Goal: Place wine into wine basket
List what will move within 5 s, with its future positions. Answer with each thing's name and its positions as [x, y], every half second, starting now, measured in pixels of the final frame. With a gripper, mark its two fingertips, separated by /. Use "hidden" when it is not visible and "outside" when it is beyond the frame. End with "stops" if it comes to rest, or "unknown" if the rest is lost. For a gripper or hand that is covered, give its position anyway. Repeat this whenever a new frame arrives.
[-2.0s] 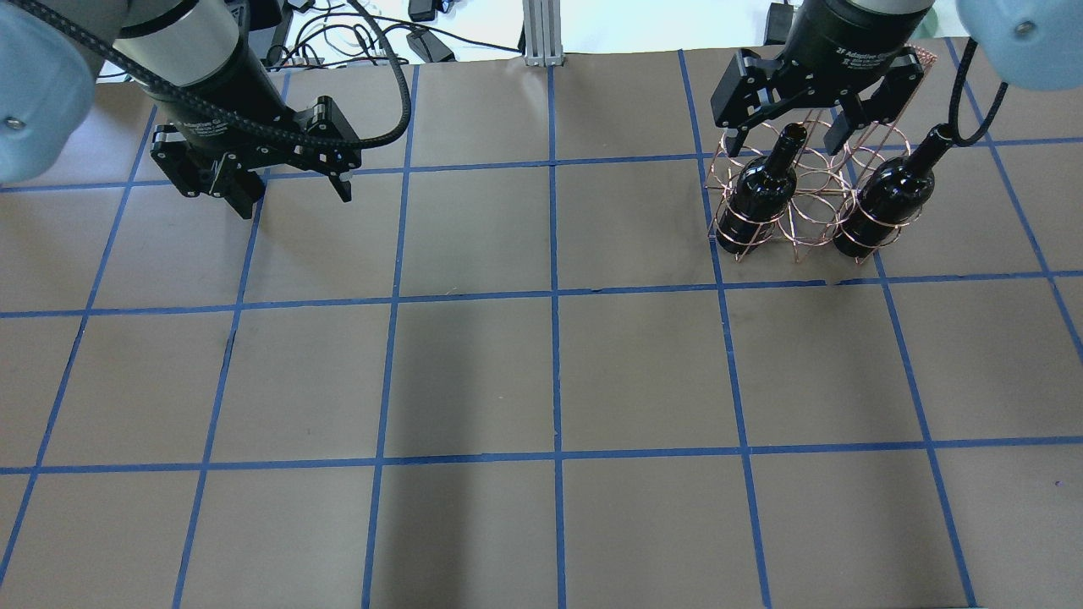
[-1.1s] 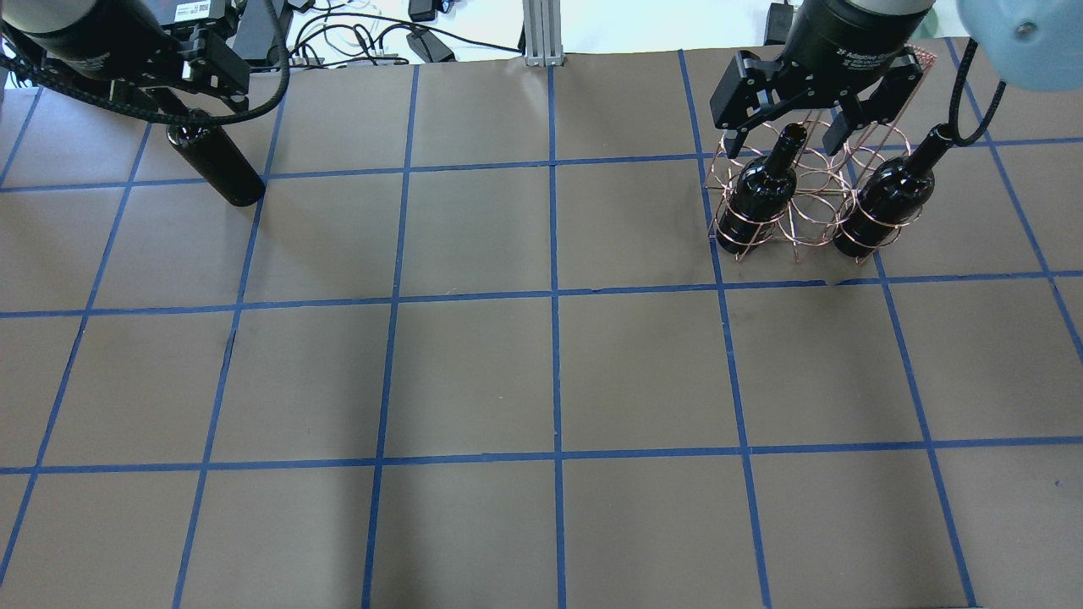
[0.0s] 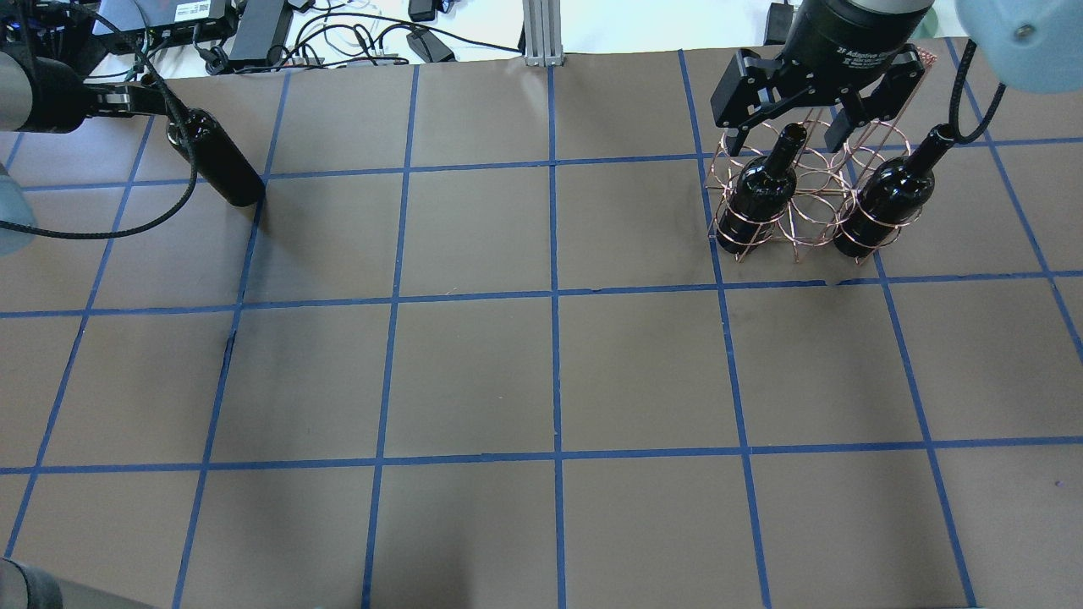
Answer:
dark wine bottle: [213, 154] [213, 154] [213, 154] [213, 152] [211, 140] [247, 144] [326, 187] [419, 267] [468, 254] [513, 242] [522, 242]
robot's left gripper: [127, 106]/[172, 106] [140, 103]/[182, 105] [146, 94]/[185, 96] [157, 90]/[180, 91] [159, 77]/[179, 78] [188, 68]/[211, 69] [308, 100]/[334, 100] [406, 182]/[432, 181] [458, 182]/[484, 180] [498, 164]/[524, 163] [519, 161]/[545, 162]

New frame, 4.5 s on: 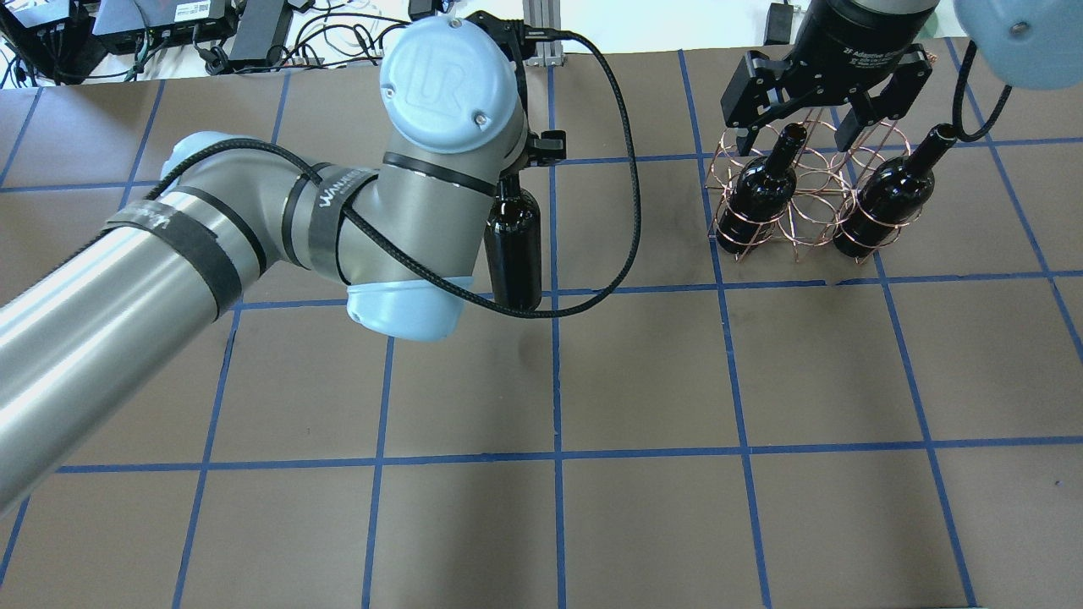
dark wine bottle: [513, 242] [521, 242] [530, 242] [533, 249] [530, 263] stops
robot's left gripper: [494, 161]/[520, 161] [519, 162]/[545, 163] [523, 157]/[548, 159] [522, 177]/[547, 178] [522, 188]/[547, 190] [524, 192]/[549, 194] [507, 198]/[563, 202] [498, 191]/[570, 196] [443, 168]/[523, 168] [338, 158]/[419, 148] [264, 190]/[348, 177]
robot's right gripper: [746, 147]/[837, 144] [751, 145]/[842, 142] [751, 145]/[842, 142] [749, 145]/[840, 143] [749, 145]/[840, 143] [750, 146]/[841, 143] [750, 144]/[841, 143] [764, 142]/[857, 138] [770, 138]/[865, 132] [746, 132]/[840, 123] [633, 148]/[721, 141]

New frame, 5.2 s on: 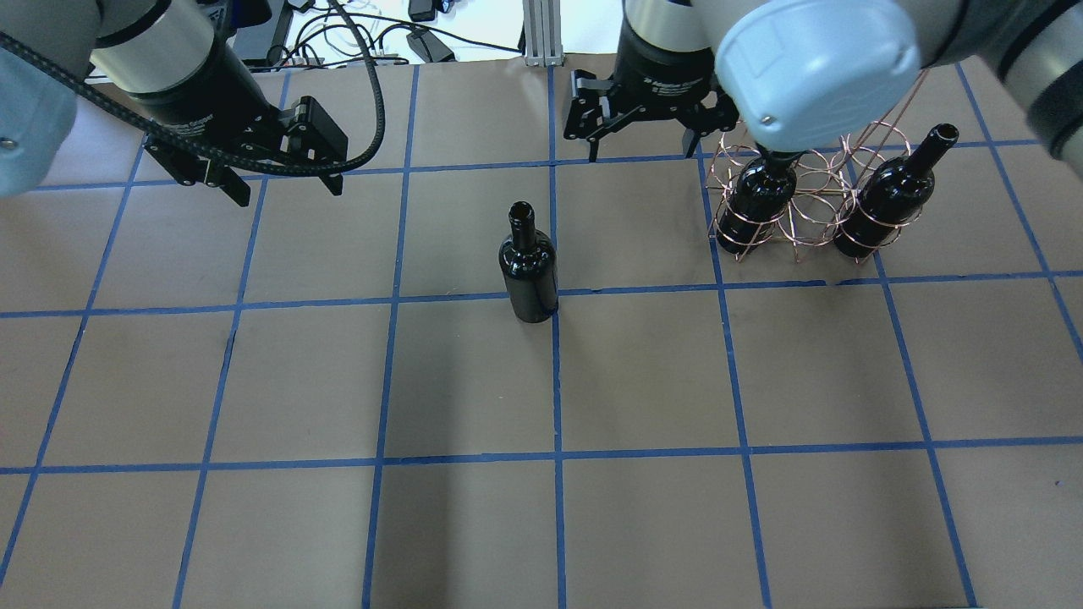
dark wine bottle: [528, 271] [528, 271] [528, 271] [531, 266] [538, 256] [574, 241] [691, 213] [801, 199] [877, 201] [886, 192] [877, 165]
robot's left gripper: [252, 199]/[337, 188] [236, 208]/[322, 201] [218, 214]/[306, 211] [220, 215]/[307, 212] stops
robot's right gripper: [598, 153]/[684, 149] [505, 182]/[581, 187] [492, 211]/[559, 218] [501, 227]/[553, 231] [514, 227]/[539, 228] [556, 196]/[584, 196] [690, 157]/[724, 153] [825, 136]/[863, 127] [923, 136]/[956, 122] [923, 128]/[950, 115] [914, 107]/[938, 93]

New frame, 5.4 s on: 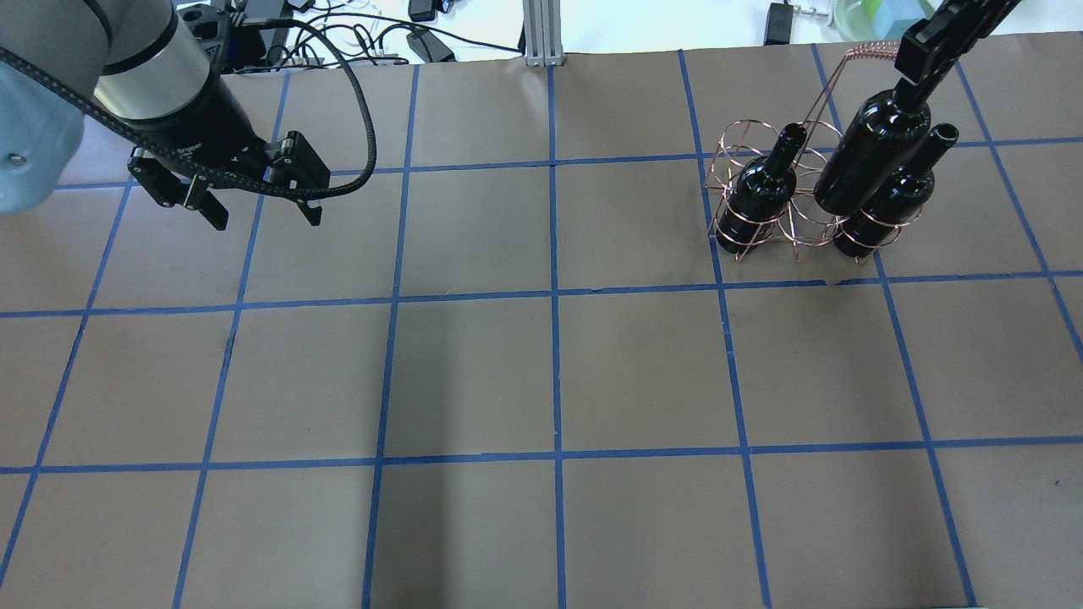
dark wine bottle: [875, 145] [867, 137] [862, 145] [857, 151] [853, 154] [847, 161] [841, 172] [834, 181] stops
robot's right gripper: [907, 90]/[929, 75] [899, 84]/[920, 68] [890, 95]/[910, 79] [886, 98]/[905, 82] [879, 100]/[897, 85] [870, 107]/[887, 93] [863, 117]/[880, 103] [857, 129]/[873, 116] [853, 134]/[869, 121] [849, 141]/[865, 127] [864, 124]/[914, 89]

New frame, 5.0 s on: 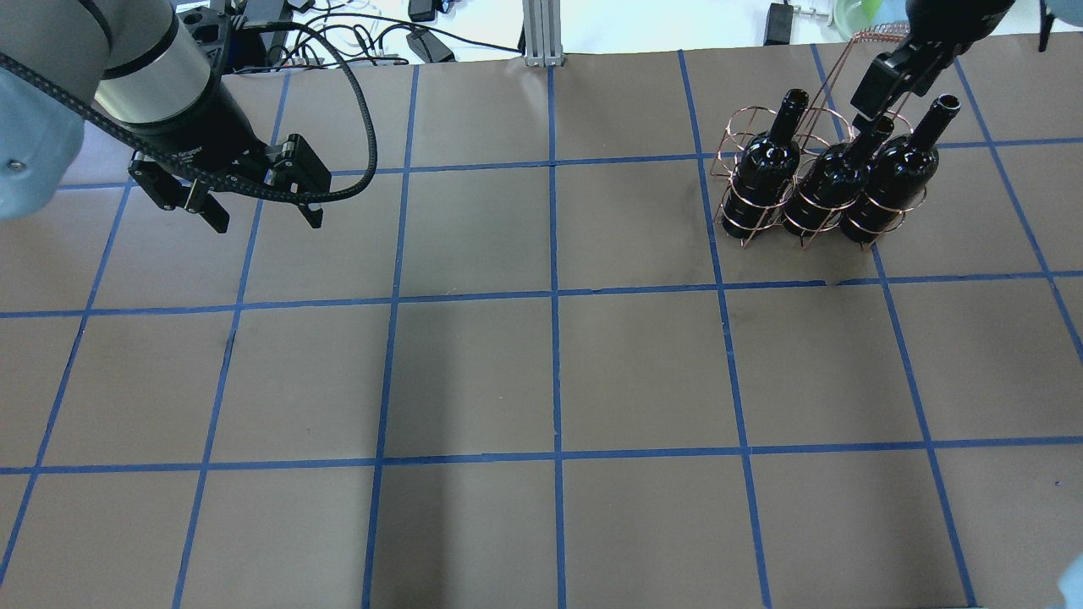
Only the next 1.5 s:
robot's right gripper: [865, 124]/[917, 89] [880, 117]/[967, 96] [838, 130]/[938, 135] [792, 146]/[893, 151]

